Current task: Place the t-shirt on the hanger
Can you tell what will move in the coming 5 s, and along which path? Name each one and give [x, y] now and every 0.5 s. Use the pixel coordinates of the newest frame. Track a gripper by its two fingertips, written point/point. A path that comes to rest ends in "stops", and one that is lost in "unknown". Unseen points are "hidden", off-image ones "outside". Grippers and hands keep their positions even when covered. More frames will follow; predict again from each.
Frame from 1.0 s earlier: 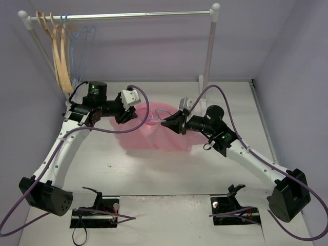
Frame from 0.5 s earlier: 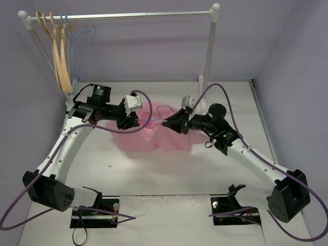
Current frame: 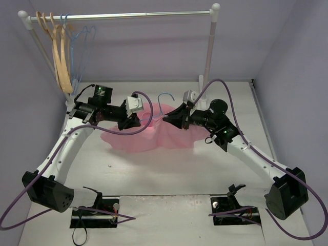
pink t-shirt: [155, 129] [152, 129] [140, 120] [130, 88] [123, 96] [117, 95] [110, 91] [106, 92] stops
blue wire hanger: [159, 115] [160, 109] [149, 89] [126, 34] [120, 40] [111, 41] [98, 41] [95, 46] stops
robot's left gripper: [141, 123]/[142, 125] [138, 116]/[139, 119] [129, 99]/[130, 101] [101, 55]/[104, 57] [104, 63]/[107, 64] [104, 51]/[107, 52] [90, 56]/[93, 57] [87, 65]/[92, 66] [73, 62]/[92, 64] [65, 116]/[86, 115] [67, 150]/[86, 148]
robot's right gripper: [163, 119]/[164, 116] [171, 116]/[175, 109] [184, 107]/[195, 94] [189, 105]/[201, 92] [189, 105]/[201, 92] [187, 106]/[199, 94] [185, 110]/[196, 98] [184, 113]/[194, 102] [183, 114]/[198, 100] [201, 107]/[223, 103] [218, 117]/[241, 118]

